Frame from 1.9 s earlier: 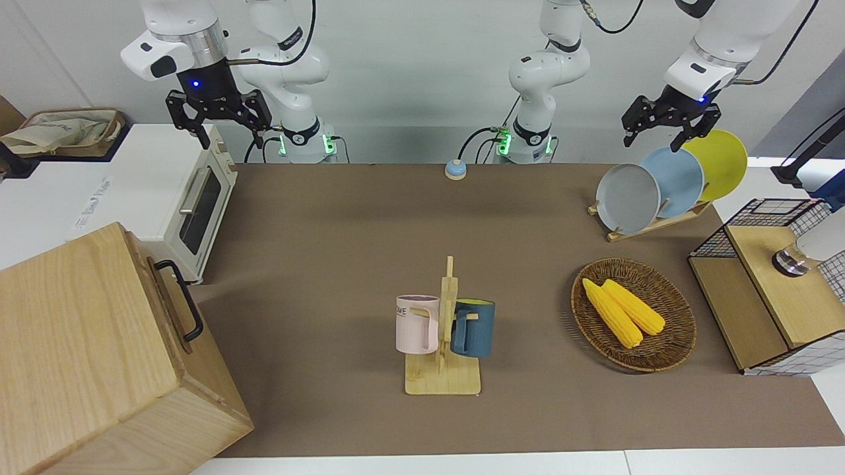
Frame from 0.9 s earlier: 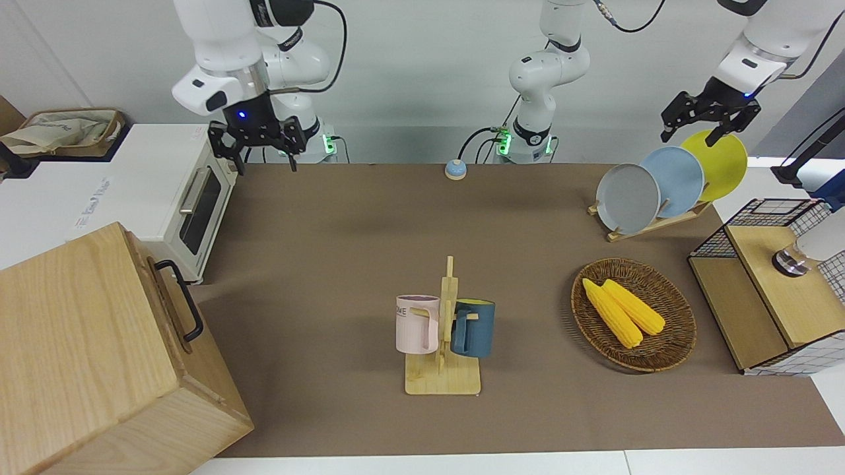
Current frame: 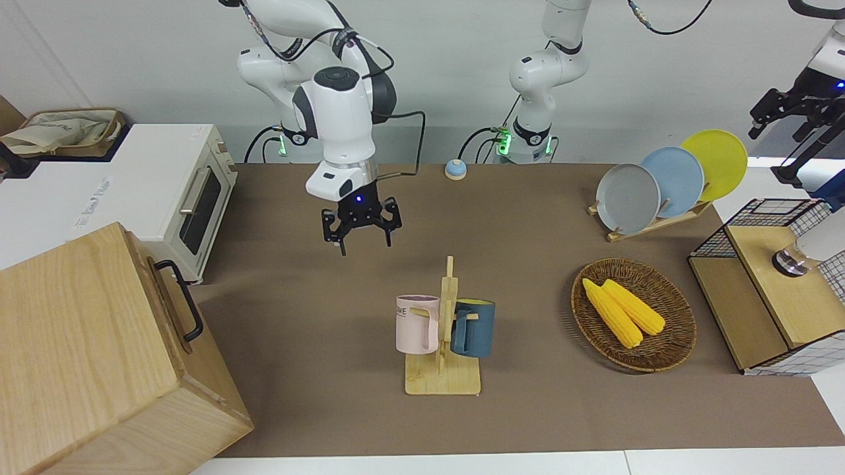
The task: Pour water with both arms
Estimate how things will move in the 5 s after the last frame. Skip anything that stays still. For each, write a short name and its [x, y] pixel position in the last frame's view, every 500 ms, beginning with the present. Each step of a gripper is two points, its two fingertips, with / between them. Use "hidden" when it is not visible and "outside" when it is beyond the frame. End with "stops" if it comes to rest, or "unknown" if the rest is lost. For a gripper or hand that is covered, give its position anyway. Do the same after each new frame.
pink mug: [417, 323] [417, 323] [417, 323] [417, 323] [416, 321] [411, 325] [402, 326] [395, 326] [371, 326] [350, 325] [313, 282]
left gripper: [343, 256]/[389, 247] [364, 282]/[407, 270] [378, 315]/[416, 301] [393, 318]/[399, 313] [391, 321]/[395, 316] [386, 324]/[390, 319] [376, 326]/[380, 320] [369, 326]/[373, 321] [344, 326]/[348, 321] [324, 325]/[328, 320] [289, 279]/[295, 275]
right gripper: [753, 137]/[796, 142] [778, 149]/[817, 153] [816, 186]/[832, 178] [808, 222]/[831, 210] [800, 232]/[821, 218] [795, 237]/[815, 224] [794, 241]/[812, 227] [792, 244]/[811, 229] [792, 246]/[811, 231] [793, 249]/[811, 234] [800, 255]/[808, 242]

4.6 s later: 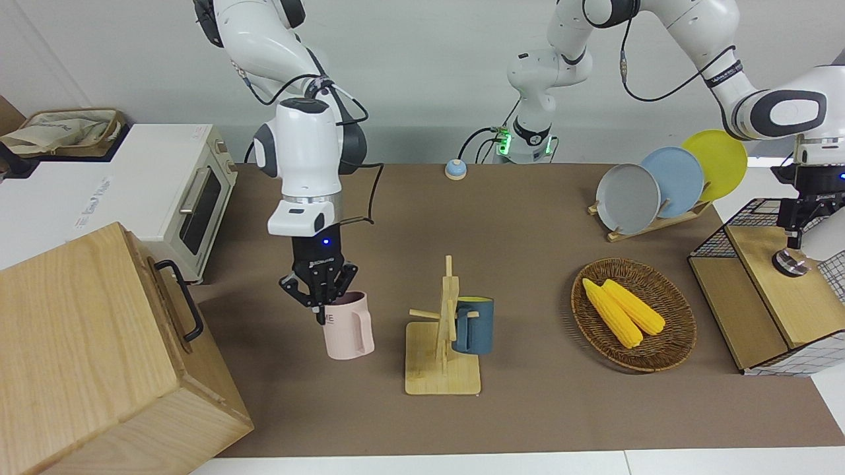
pink mug: [347, 325] [312, 272] [372, 236] [418, 236] [463, 236] [481, 242] [494, 247] stops
white bottle with metal end: [817, 243] [819, 244] [828, 240] [817, 220] [805, 199] [764, 190] [719, 181] [673, 175] [646, 177] [591, 181] [558, 180]
left gripper: [321, 325]/[325, 319] [288, 269]/[295, 265] [354, 231]/[359, 228] [405, 233]/[411, 230] [457, 235]/[462, 231] [477, 239]/[482, 235] [491, 243]/[499, 239] [488, 243]/[508, 238] [469, 231]/[493, 232] [346, 211]/[389, 214] [265, 199]/[316, 201]
right gripper: [794, 249]/[811, 235] [802, 256]/[809, 243] [815, 252]/[821, 239] [798, 234]/[806, 220] [782, 215]/[791, 201] [734, 207]/[746, 194] [687, 199]/[701, 187] [644, 190]/[663, 181] [618, 191]/[640, 184] [565, 192]/[589, 186] [534, 189]/[559, 186]

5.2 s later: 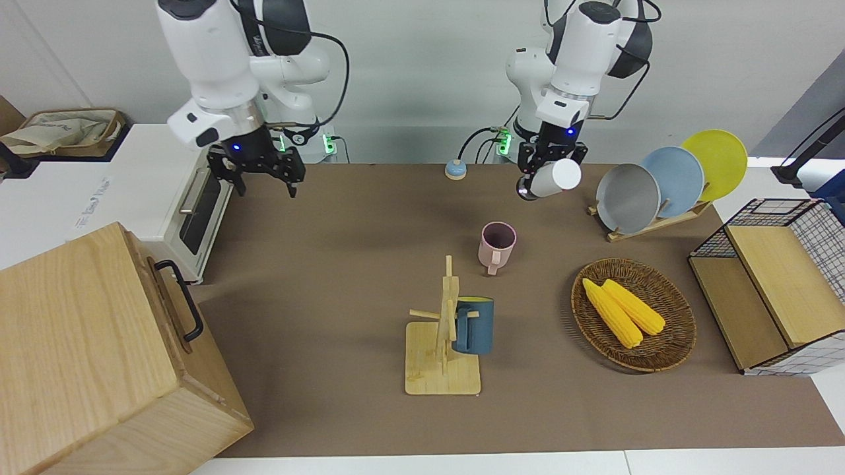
white bottle with metal end: [549, 179] [515, 184] [509, 192] [507, 198] [508, 202] [509, 204] [505, 201] [501, 198] [500, 198] [504, 191] [504, 191]
left gripper: [242, 195]/[293, 197] [190, 169]/[244, 171] [196, 168]/[250, 168] [205, 168]/[259, 168] stops
right gripper: [526, 187]/[552, 185] [495, 190]/[525, 190] [490, 196]/[521, 196] [488, 201]/[520, 202] [489, 202]/[521, 201] [491, 203]/[521, 199] [489, 199]/[518, 195] [486, 196]/[514, 192] [486, 195]/[514, 191] [488, 189]/[518, 185] [488, 189]/[518, 185]

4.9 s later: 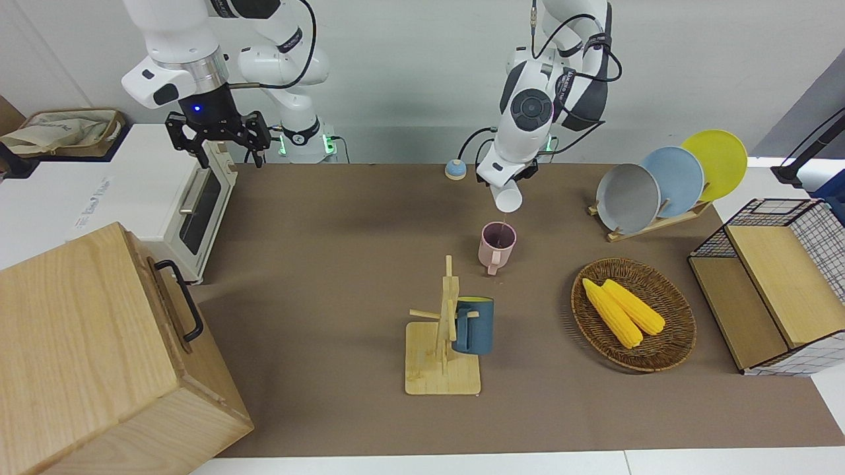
white bottle with metal end: [504, 191] [504, 191] [503, 195] [503, 193] [516, 198] [554, 209] [621, 214] [682, 205] [741, 198] [795, 189] [824, 196]
right gripper: [488, 189]/[518, 185] [488, 189]/[518, 185] [487, 194]/[516, 189] [485, 194]/[515, 191] [495, 201]/[527, 201] [531, 216]/[558, 211] [593, 226]/[617, 218] [655, 223]/[670, 210] [710, 219]/[721, 205] [763, 211]/[773, 196] [805, 211]/[814, 197]

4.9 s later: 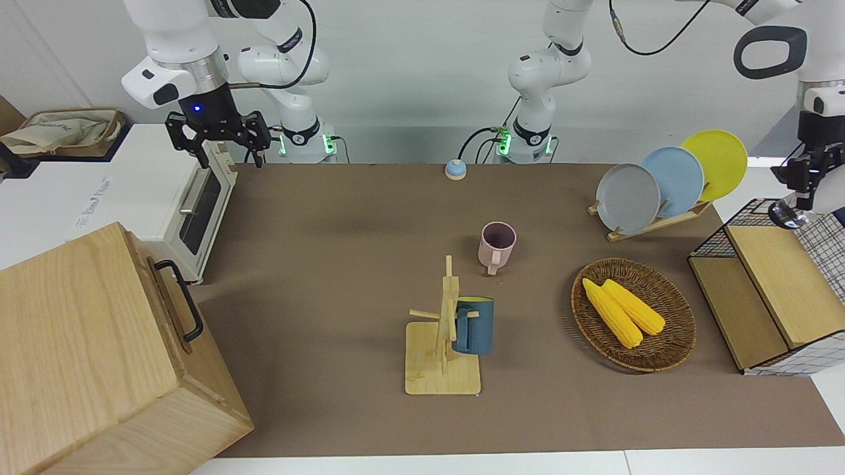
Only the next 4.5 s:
white bottle with metal end: [823, 194] [833, 209] [836, 216] [828, 232] [817, 245] stops
right gripper: [803, 210]/[812, 195] [818, 221]/[826, 208] [820, 227]/[829, 215] [811, 242]/[819, 230] [797, 256]/[807, 243] [799, 250]/[813, 235] [800, 245]/[819, 228] [793, 228]/[828, 216] [780, 204]/[819, 198] [730, 176]/[770, 171]

